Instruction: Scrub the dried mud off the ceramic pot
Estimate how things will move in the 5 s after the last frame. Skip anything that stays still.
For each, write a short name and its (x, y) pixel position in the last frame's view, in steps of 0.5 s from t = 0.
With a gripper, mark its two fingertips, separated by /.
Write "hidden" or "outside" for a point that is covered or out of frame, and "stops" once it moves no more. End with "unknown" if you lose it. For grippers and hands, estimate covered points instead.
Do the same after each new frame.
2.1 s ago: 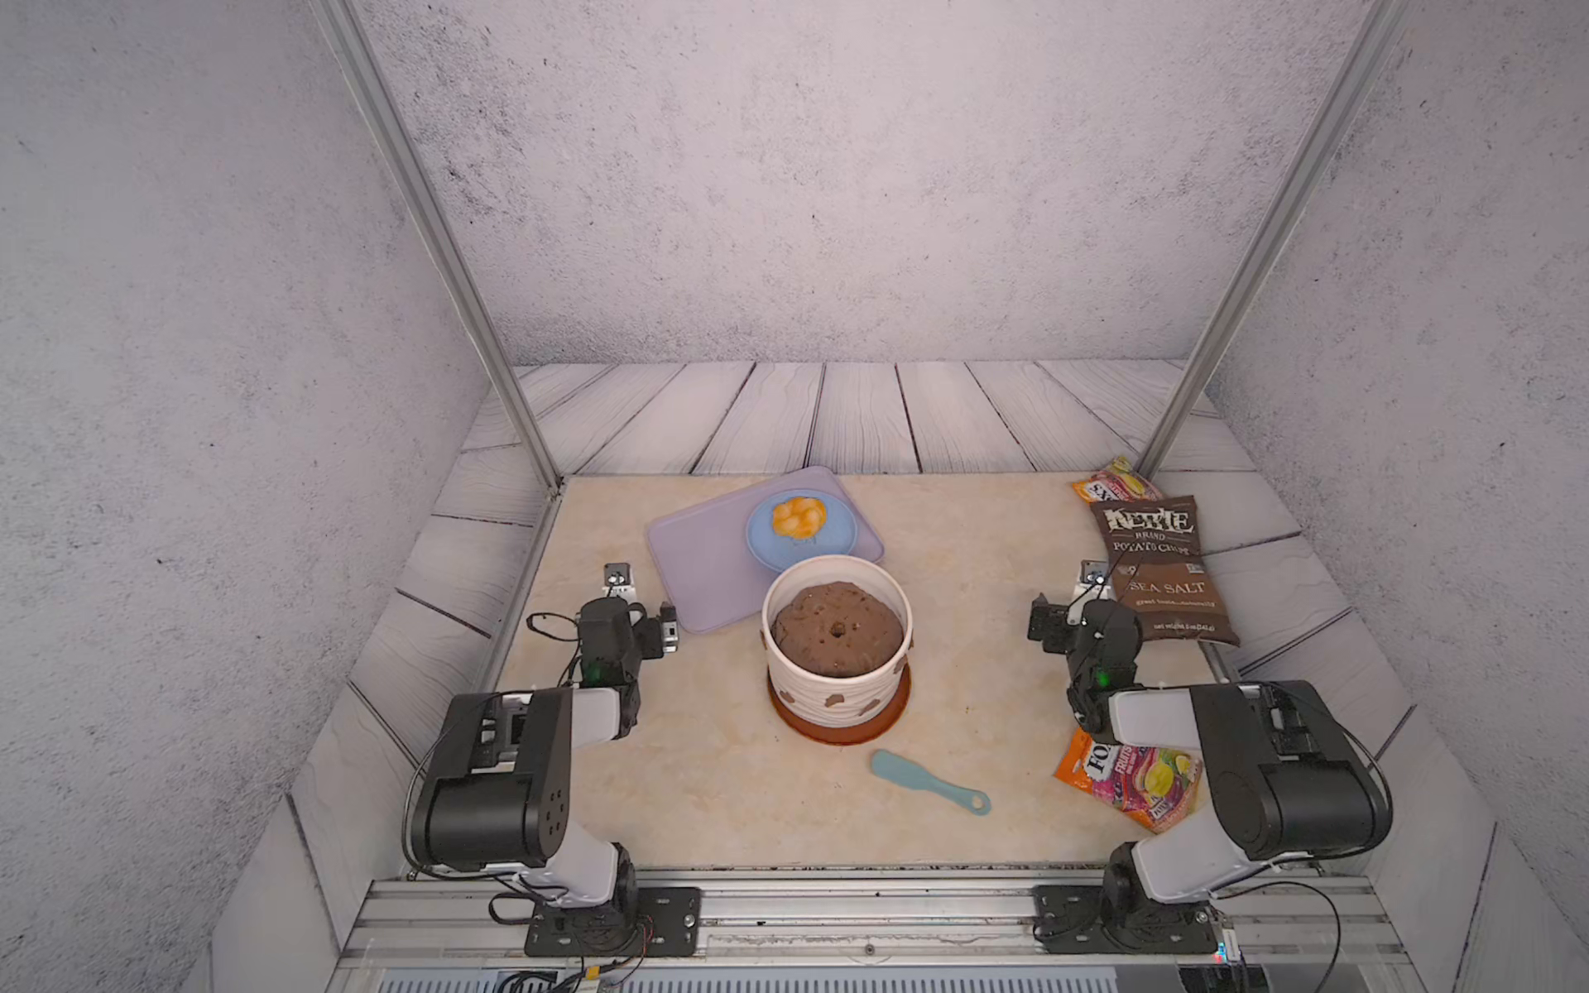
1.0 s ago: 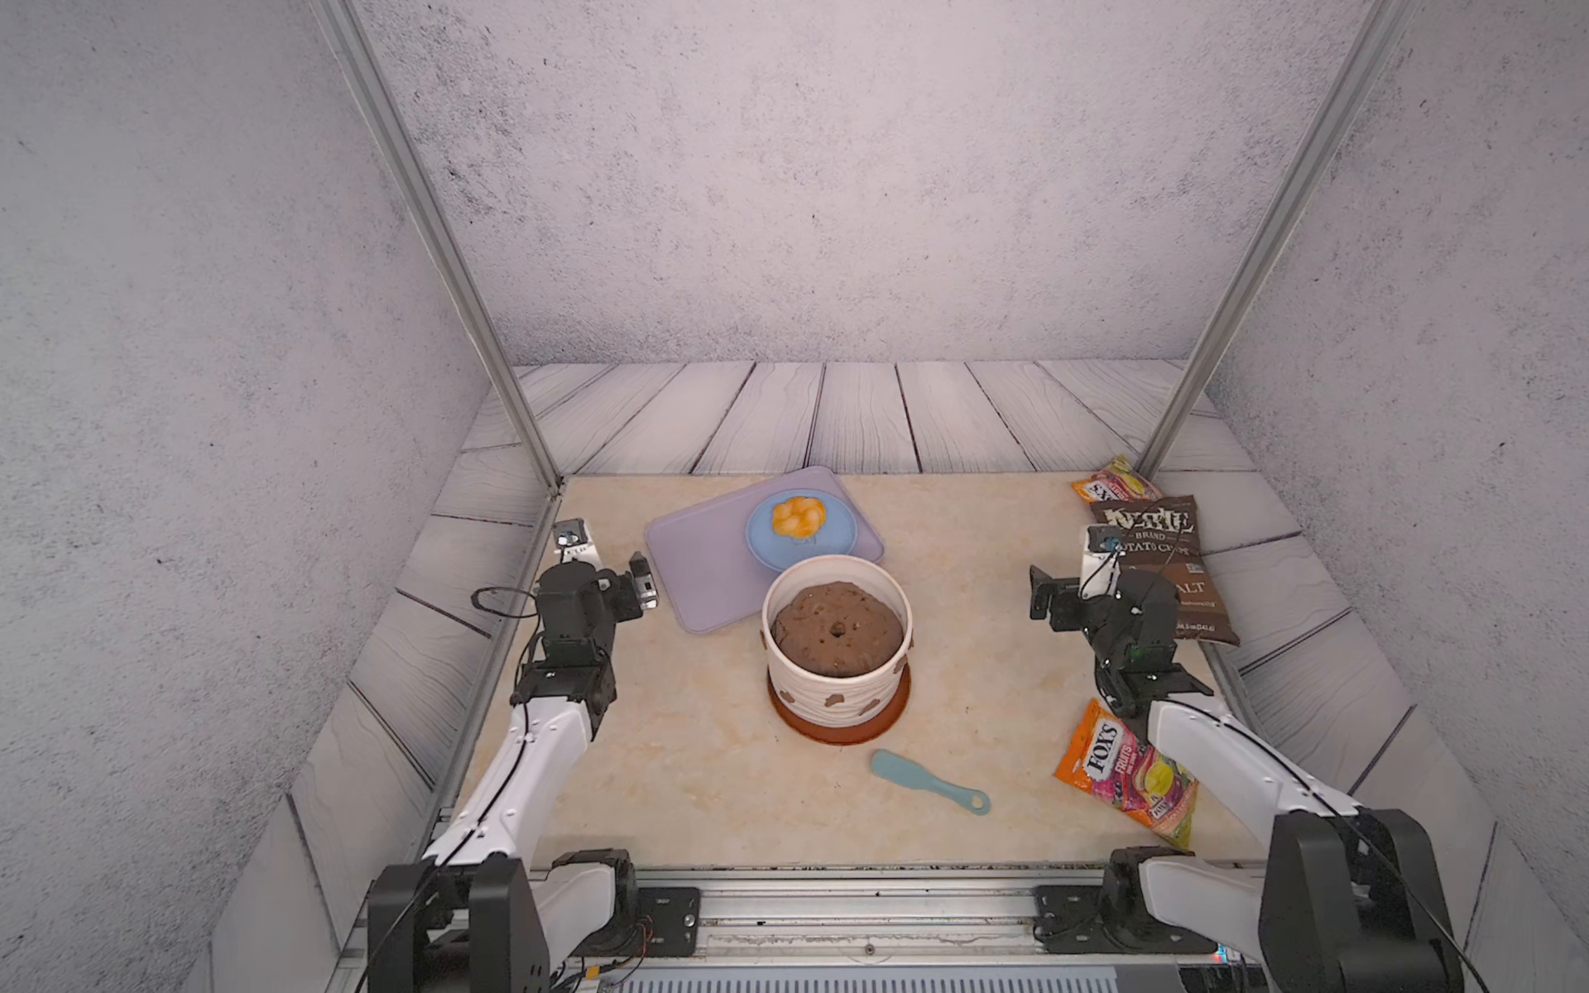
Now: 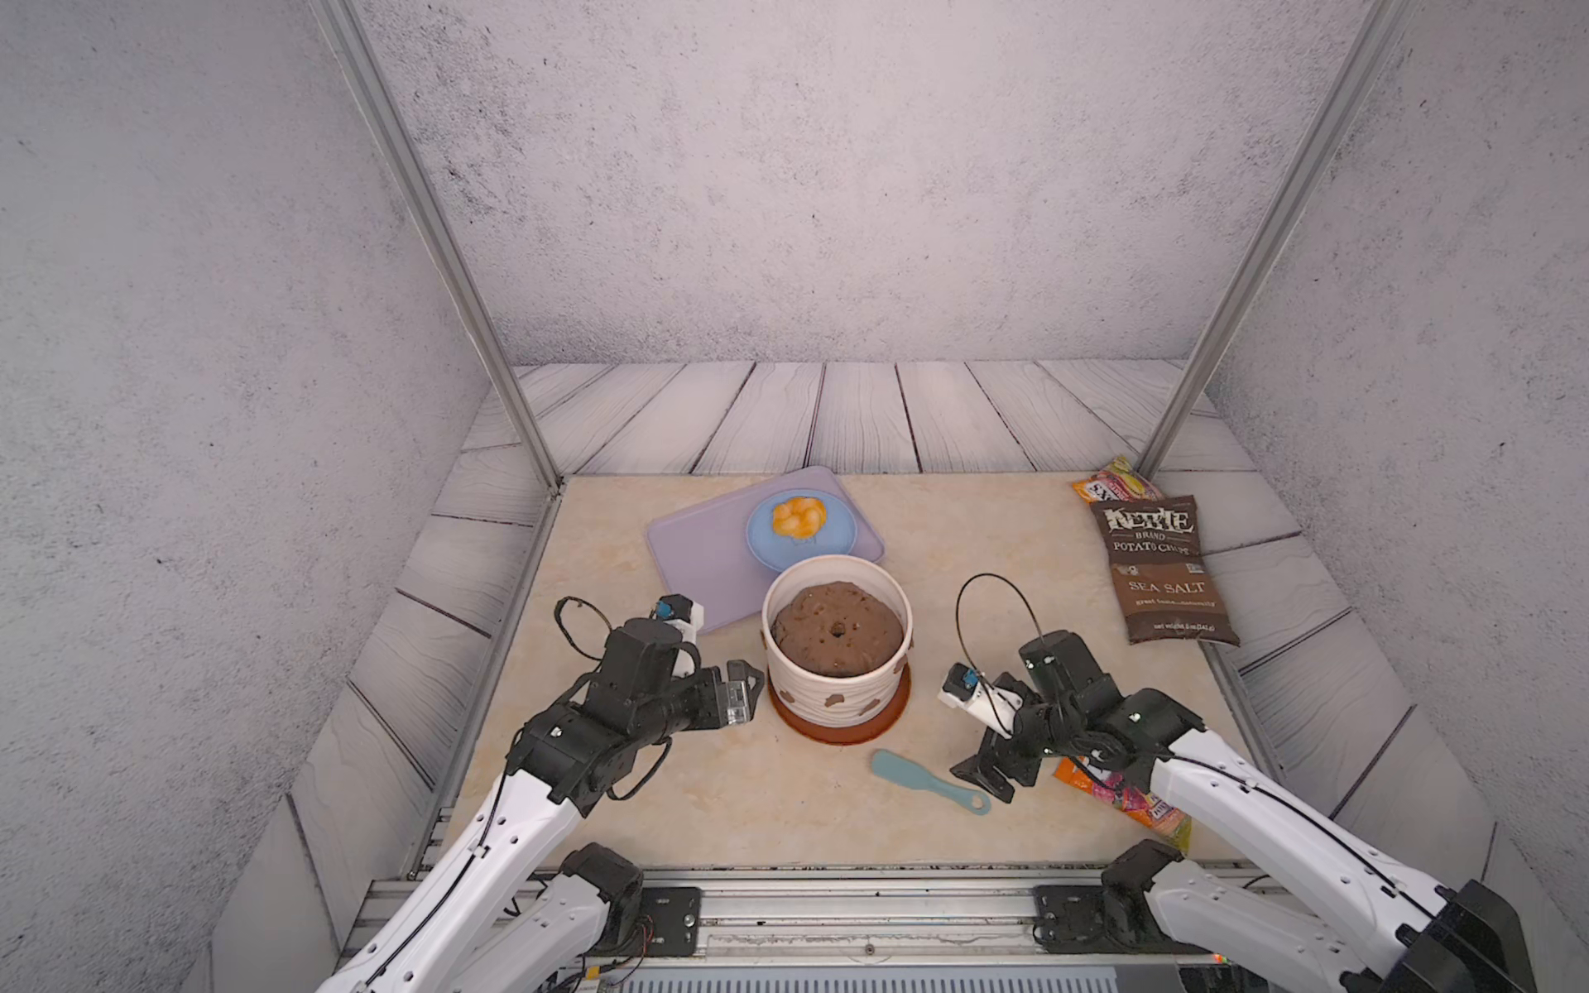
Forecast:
teal scrub brush: (926, 780) (926, 780) (926, 780) (925, 781) (924, 787) (924, 787) (924, 762) (924, 737) (899, 677) (886, 647) (881, 637)
robot's left gripper: (702, 684)/(762, 678) (716, 701)/(775, 694) (721, 707)/(779, 699) (719, 716)/(778, 710) (719, 719)/(778, 712) (717, 720)/(775, 714) (723, 710)/(779, 701) (739, 677)/(789, 653) (788, 639)/(837, 607) (824, 613)/(846, 594) (834, 606)/(845, 598)
robot's right gripper: (954, 771)/(976, 711) (935, 813)/(944, 755) (926, 802)/(932, 766) (930, 800)/(932, 776) (930, 800)/(930, 789) (930, 798)/(931, 787) (933, 791)/(934, 780) (926, 749)/(928, 737) (882, 678)/(886, 667) (864, 649)/(868, 638) (860, 643)/(865, 633)

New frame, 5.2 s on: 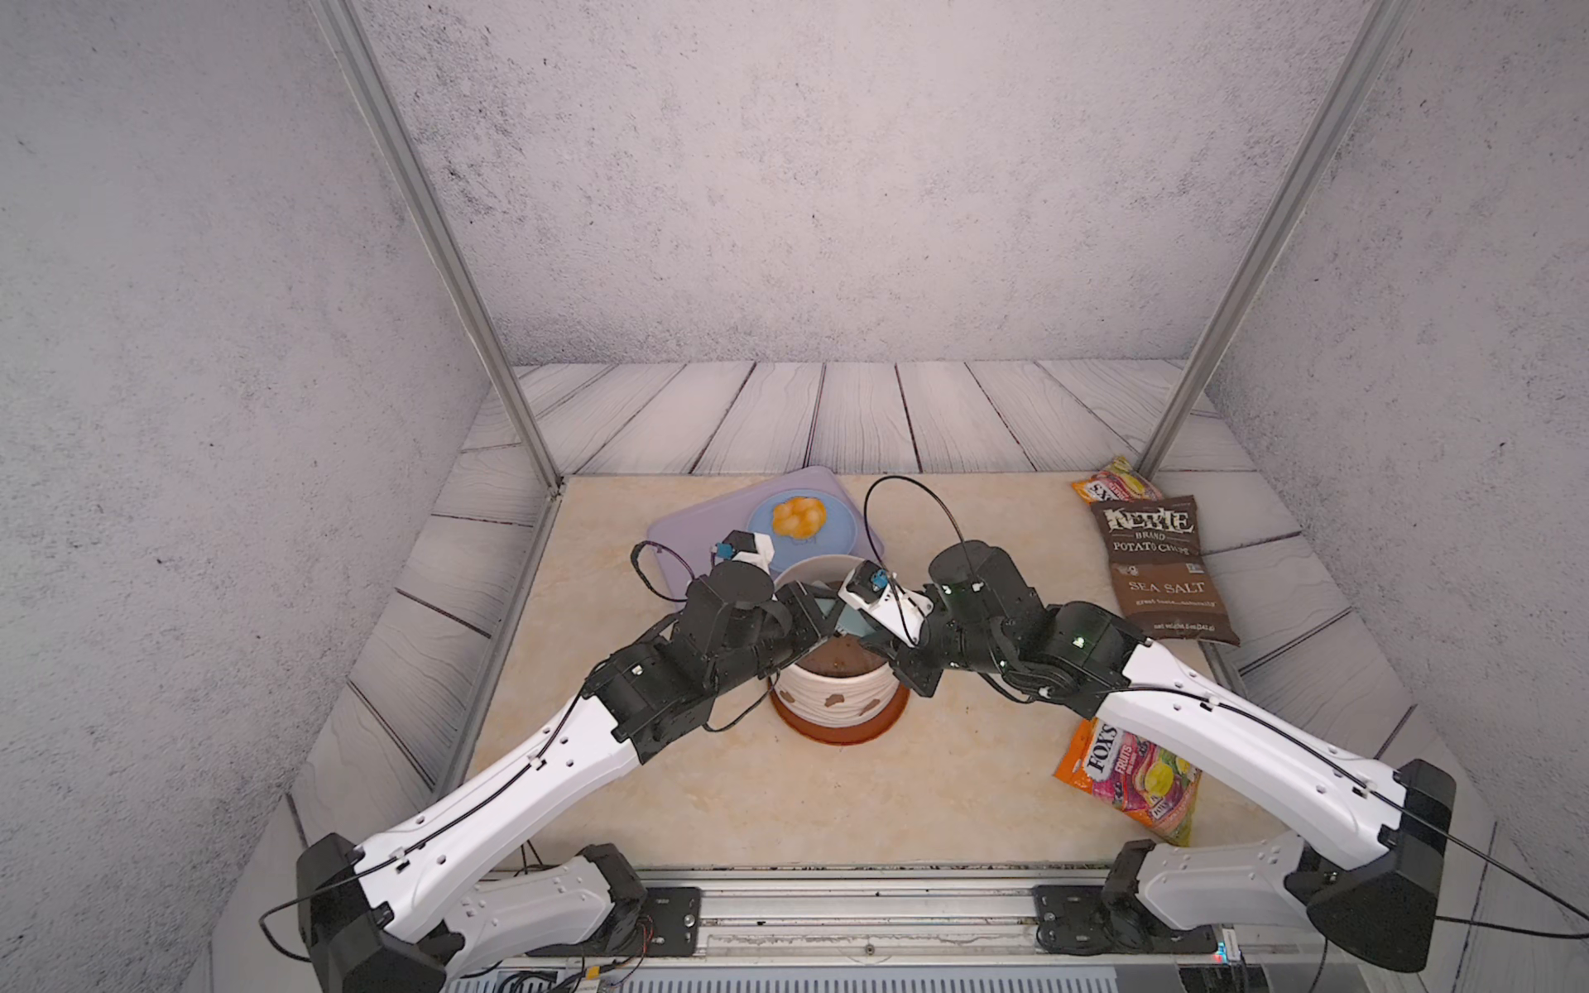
teal scrub brush: (879, 633) (872, 602) (866, 570) (867, 546) (871, 542) (882, 557) (898, 597) (901, 689) (891, 705) (879, 705) (866, 711)
robot's left gripper: (833, 605)/(842, 597) (825, 573)/(833, 567) (823, 533)/(830, 530) (825, 507)/(831, 504) (828, 505)/(833, 502) (805, 538)/(834, 520) (752, 618)/(792, 586) (775, 676)/(812, 644) (785, 683)/(807, 662) (797, 684)/(806, 674) (798, 681)/(805, 674)
robot's right gripper: (859, 644)/(864, 635) (860, 635)/(879, 607) (896, 561)/(919, 562) (888, 544)/(887, 553) (879, 540)/(877, 543) (887, 546)/(887, 546) (920, 597)/(920, 597) (919, 691)/(919, 690) (907, 709)/(908, 708) (893, 702)/(894, 702) (881, 705)/(881, 704)

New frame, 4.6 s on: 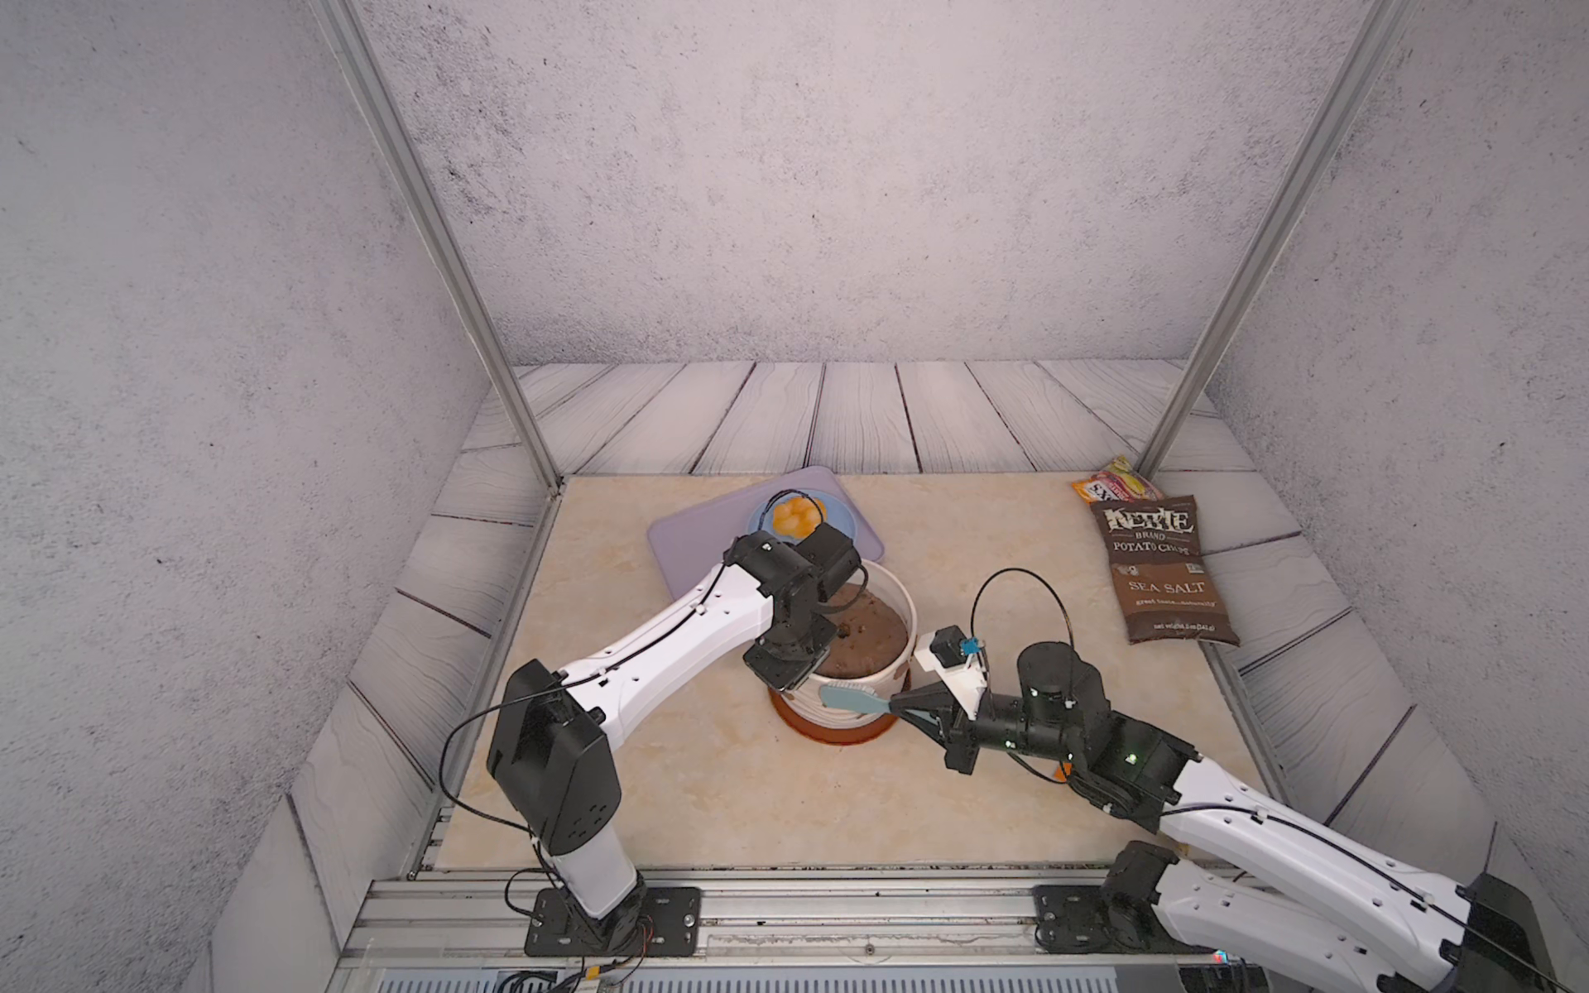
robot's left gripper: (798, 683)/(806, 674) (798, 681)/(805, 674) (797, 680)/(804, 673) (788, 672)/(794, 668) (779, 664)/(787, 661) (777, 659)/(785, 656) (773, 646)/(781, 645) stops
robot's right gripper: (891, 706)/(891, 706) (876, 704)/(876, 703) (878, 722)/(879, 721) (886, 754)/(887, 753) (877, 723)/(877, 722) (883, 739)/(883, 738) (885, 749)/(885, 748) (871, 713)/(871, 713) (892, 718)/(892, 718) (898, 745)/(898, 744) (870, 699)/(870, 698)

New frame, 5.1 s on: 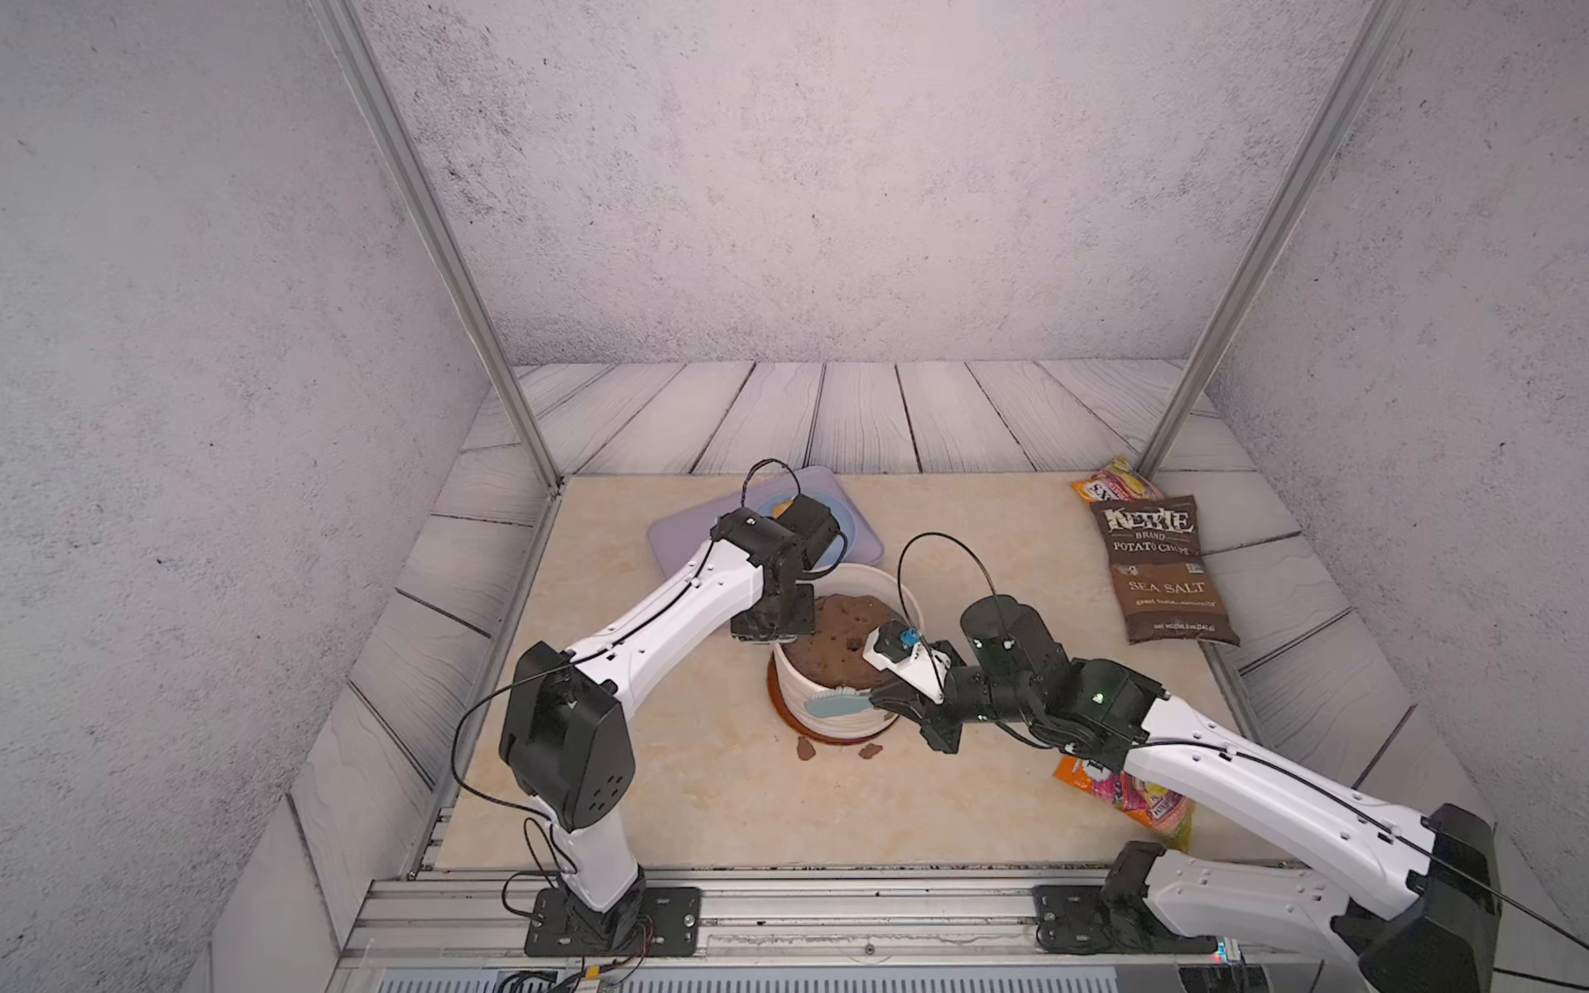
teal scrub brush: (864, 703) (889, 729) (888, 732) (881, 728) (874, 725) (881, 728) (888, 731) (887, 725) (876, 712) (874, 719) (884, 736)
robot's left gripper: (775, 638)/(783, 637) (775, 638)/(783, 637) (774, 635)/(782, 635) (777, 619)/(784, 621) (782, 609)/(792, 613) (760, 598)/(812, 611) (769, 650)/(818, 628) (792, 695)/(820, 675) (802, 697)/(812, 688) stops
robot's right gripper: (874, 698)/(875, 698) (896, 721)/(896, 720) (893, 762)/(893, 761) (882, 735)/(882, 734) (880, 724)/(880, 723) (895, 725)/(895, 724) (900, 732)/(900, 731) (898, 725)/(898, 724) (886, 714)/(886, 713) (880, 714)/(880, 714) (889, 733)/(889, 732)

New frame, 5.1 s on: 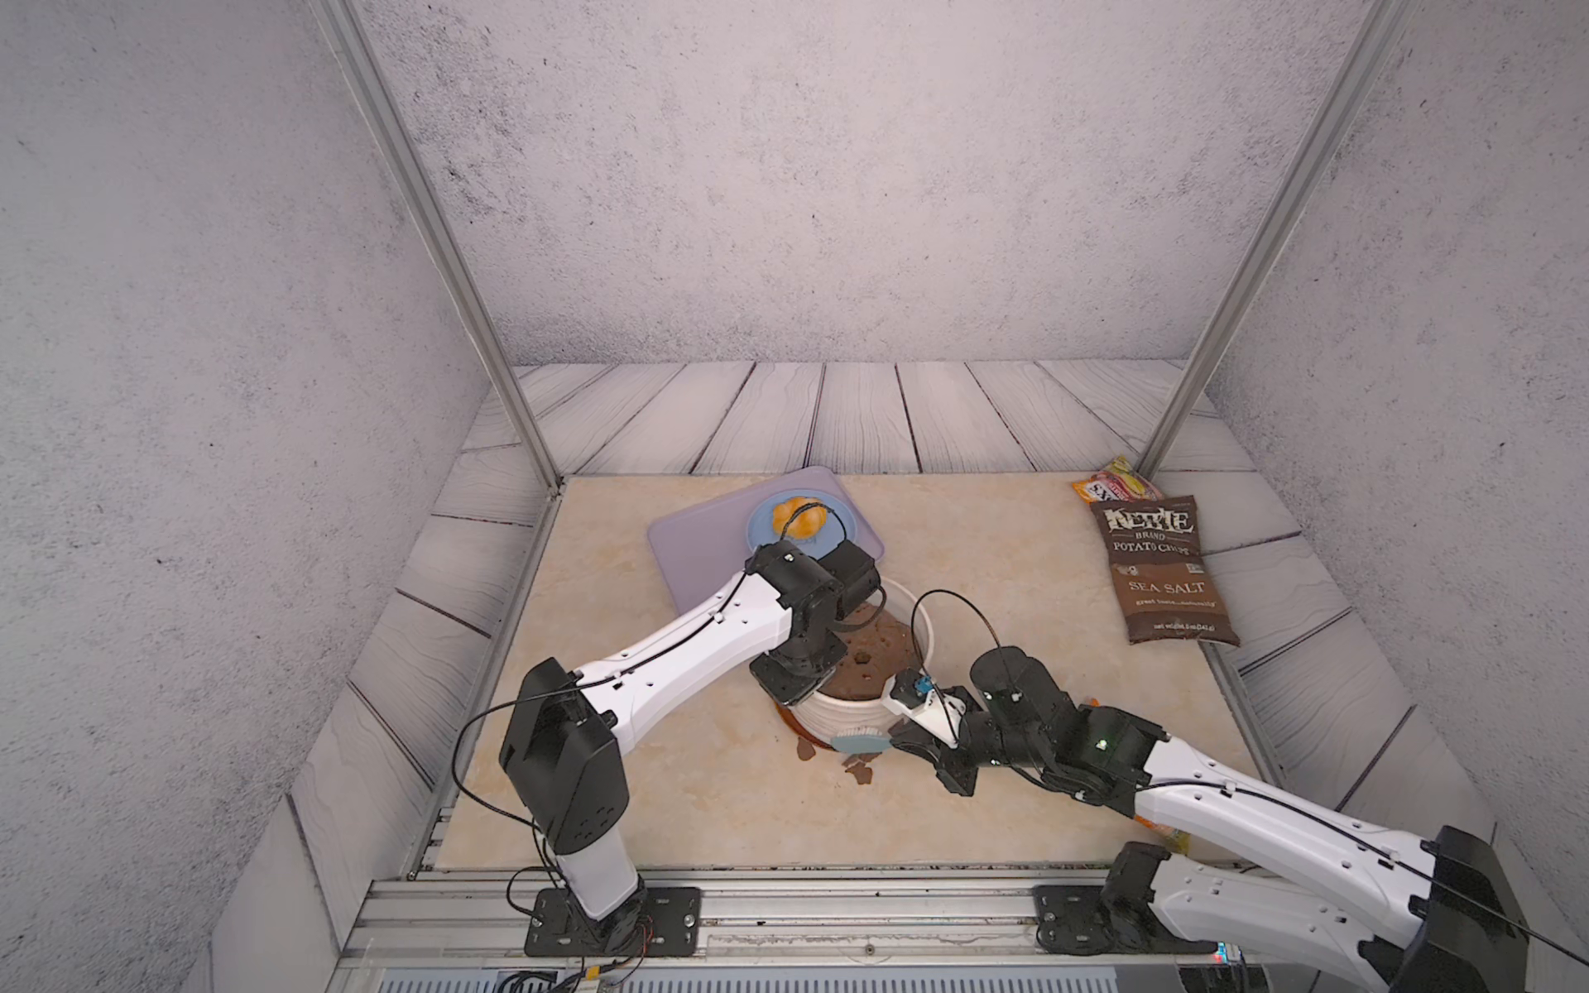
teal scrub brush: (886, 740) (891, 755) (875, 729) (872, 720) (877, 732) (881, 740) (891, 767) (881, 767) (886, 770) stops
robot's left gripper: (799, 696)/(806, 690) (794, 689)/(801, 684) (780, 666)/(789, 664) (778, 654)/(786, 653) (780, 648)/(789, 648) (781, 647)/(789, 647) (781, 645)/(790, 645) (790, 635)/(798, 637) stops
robot's right gripper: (894, 740)/(895, 739) (904, 755)/(904, 754) (886, 734)/(887, 733) (883, 717)/(883, 716) (883, 729)/(884, 729) (889, 737)/(889, 737) (894, 771)/(894, 770) (889, 769)/(889, 768) (881, 722)/(881, 721) (896, 730)/(896, 729) (896, 780)/(897, 779)

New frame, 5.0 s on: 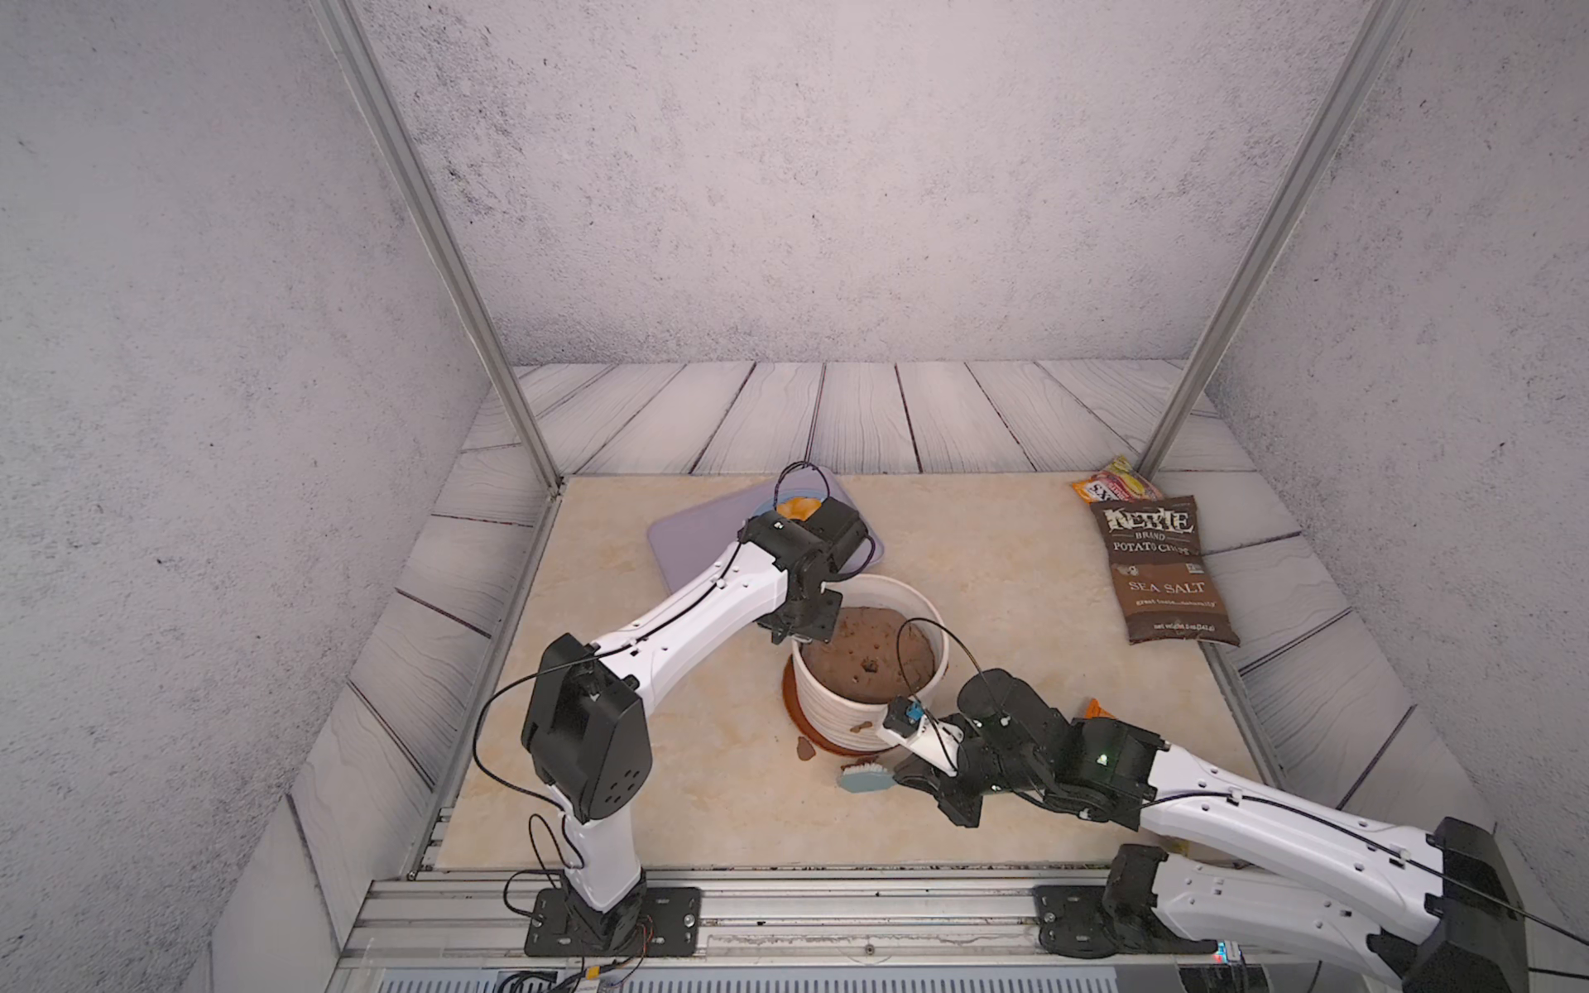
teal scrub brush: (894, 775) (896, 760) (898, 746) (893, 757) (885, 769) (881, 755) stops
robot's left gripper: (795, 629)/(803, 631) (794, 629)/(802, 631) (795, 629)/(802, 631) (795, 628)/(802, 630) (799, 617)/(805, 621) (809, 612)/(814, 618) (795, 593)/(813, 612) (770, 624)/(822, 624) (784, 689)/(822, 670) (792, 696)/(801, 691) (791, 695)/(799, 691)
robot's right gripper: (896, 780)/(897, 779) (884, 735)/(885, 734) (904, 726)/(904, 726) (903, 763)/(903, 762) (885, 760)/(886, 760) (886, 749)/(886, 748) (890, 744)/(891, 743) (898, 738)/(898, 738) (905, 732)/(905, 731) (899, 739)/(900, 738) (893, 746)/(893, 745)

